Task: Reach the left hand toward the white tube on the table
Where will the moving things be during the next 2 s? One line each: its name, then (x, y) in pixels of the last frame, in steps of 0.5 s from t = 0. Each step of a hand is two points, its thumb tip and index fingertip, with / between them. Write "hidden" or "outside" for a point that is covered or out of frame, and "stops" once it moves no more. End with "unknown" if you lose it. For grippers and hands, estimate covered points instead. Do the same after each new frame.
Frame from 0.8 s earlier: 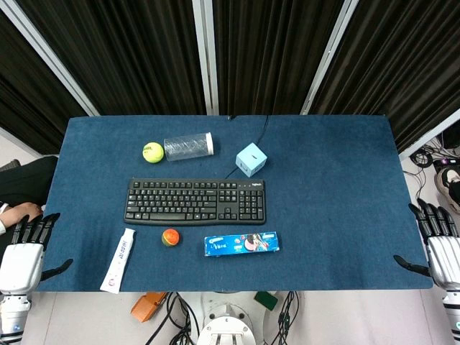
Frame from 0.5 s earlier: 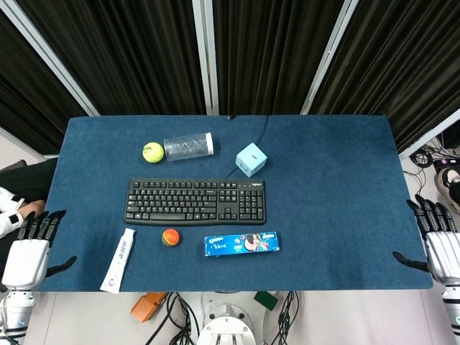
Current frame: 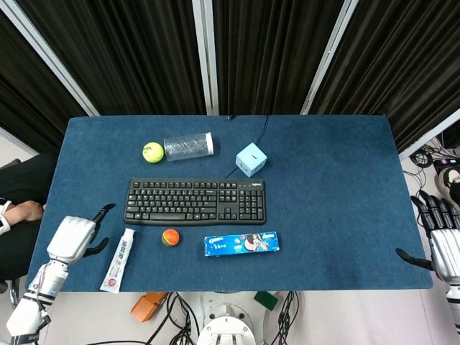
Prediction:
left robot hand: (108, 239)/(115, 205) (119, 237)/(129, 212) (127, 235)/(139, 217) (122, 230)/(133, 209) (114, 221)/(121, 197)

